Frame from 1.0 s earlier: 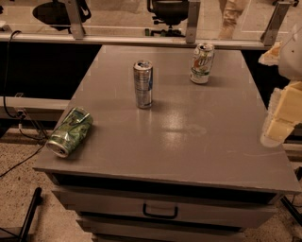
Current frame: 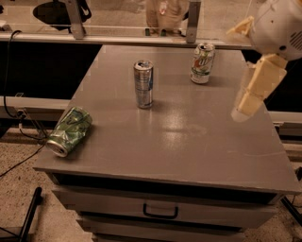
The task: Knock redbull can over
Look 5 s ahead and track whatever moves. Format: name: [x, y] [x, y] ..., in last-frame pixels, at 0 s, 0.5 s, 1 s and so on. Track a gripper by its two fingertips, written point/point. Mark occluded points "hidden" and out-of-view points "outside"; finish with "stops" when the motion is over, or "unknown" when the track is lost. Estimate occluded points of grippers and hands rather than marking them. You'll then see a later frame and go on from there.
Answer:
slim silver and blue Red Bull can: [143, 84] [143, 84] [143, 84] [143, 84] [143, 84] [143, 84] [143, 84] [143, 84] [143, 84] [145, 84] [151, 82]
robot gripper with yellow fingers: [237, 118]/[227, 34] [214, 100]/[203, 17] [190, 82]/[179, 1] [184, 85]/[178, 11] [167, 93]/[174, 40] [163, 93]/[173, 40] [154, 92]/[167, 43] [142, 91]/[158, 47] [131, 90]/[148, 52] [130, 82]/[139, 60] [136, 78]/[143, 60]

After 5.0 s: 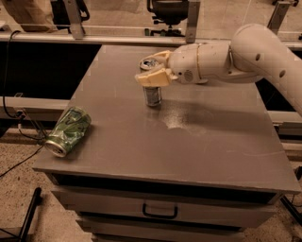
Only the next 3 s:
slim silver and blue Red Bull can: [151, 82] [165, 84] [180, 94] [185, 96] [185, 98] [181, 98] [178, 99]
robot gripper with yellow fingers: [136, 78]/[143, 60] [148, 83]/[153, 65] [161, 97]/[163, 78] [167, 102]/[168, 83] [171, 106]/[171, 80] [175, 111]/[175, 72] [179, 116]/[179, 65]

